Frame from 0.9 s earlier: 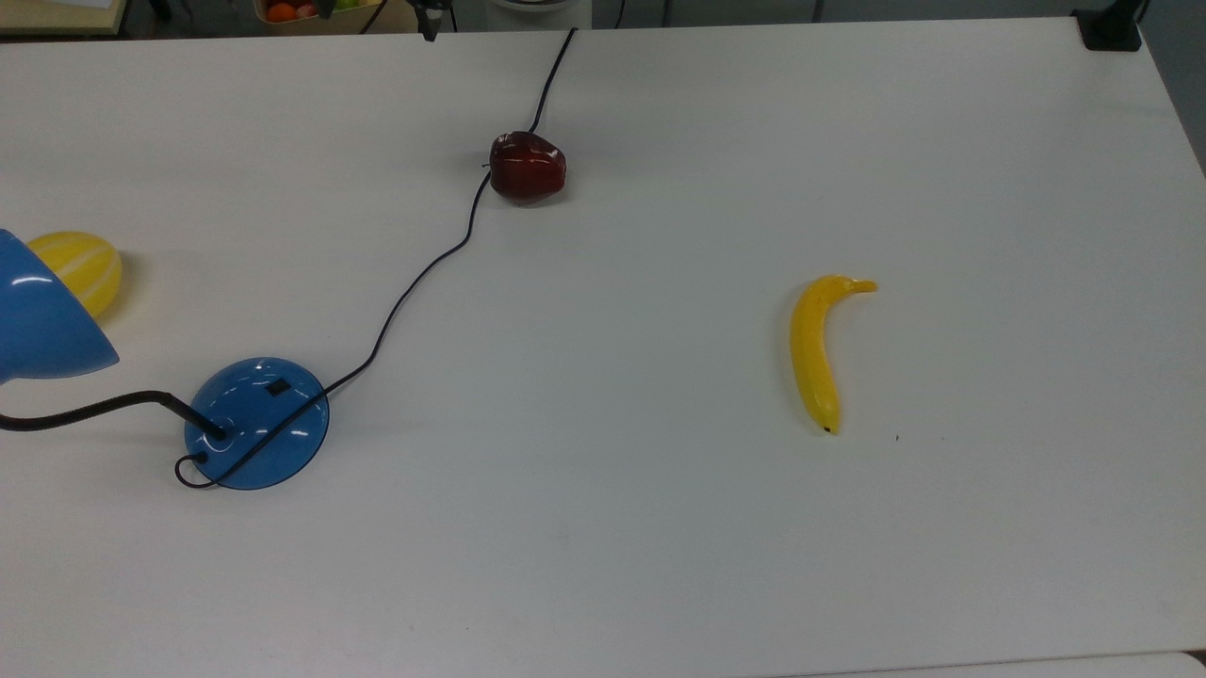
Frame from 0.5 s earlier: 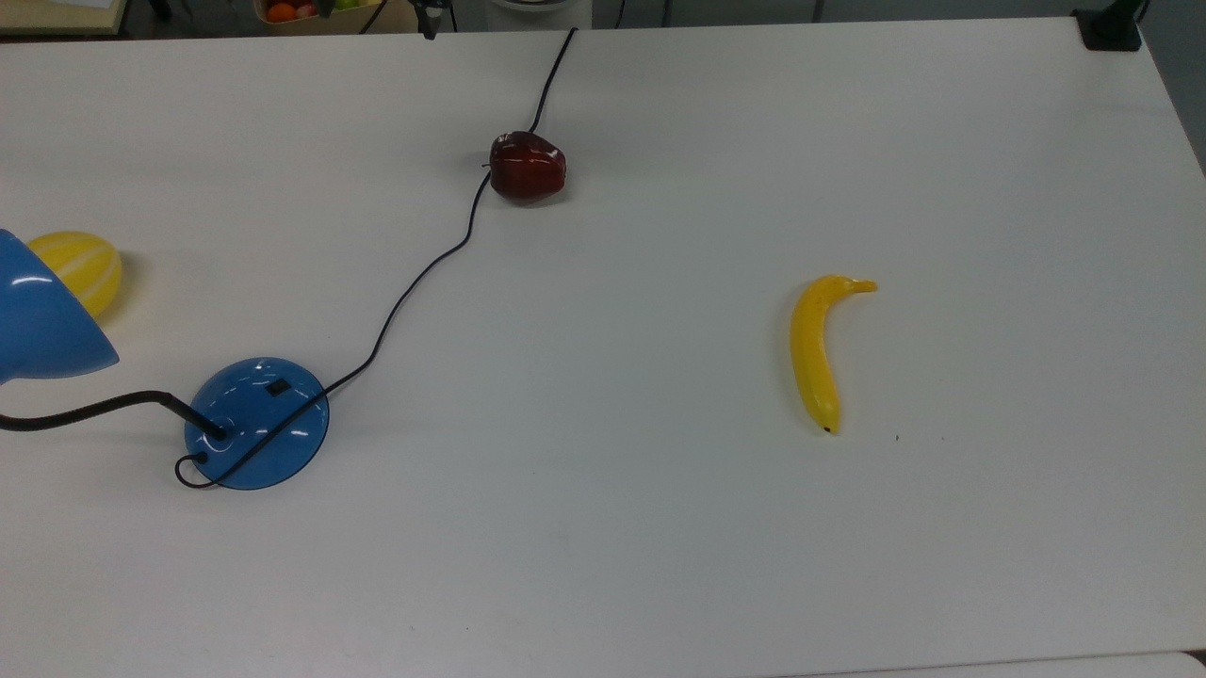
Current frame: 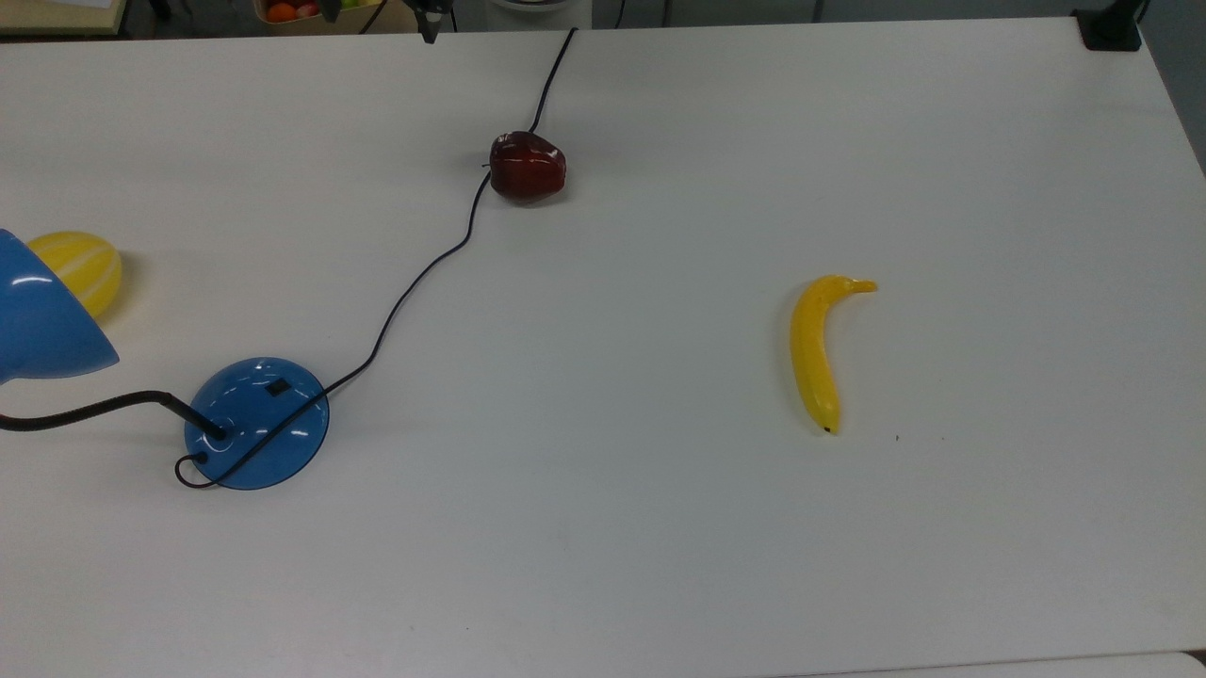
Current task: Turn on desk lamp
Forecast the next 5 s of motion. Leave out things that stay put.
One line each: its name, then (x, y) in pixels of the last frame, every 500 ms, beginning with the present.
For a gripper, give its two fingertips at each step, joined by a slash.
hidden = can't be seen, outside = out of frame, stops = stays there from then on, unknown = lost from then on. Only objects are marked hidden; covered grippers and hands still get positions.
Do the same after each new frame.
gripper: (333, 16)/(423, 34) (370, 37)/(391, 41) (360, 78)/(361, 79) (300, 167)/(301, 168) (287, 257)/(287, 258) (277, 322)/(278, 322) (264, 366)/(264, 367) (264, 384)/(265, 384) (264, 386)/(265, 386) (267, 389)/(268, 390) (267, 396)/(267, 397)

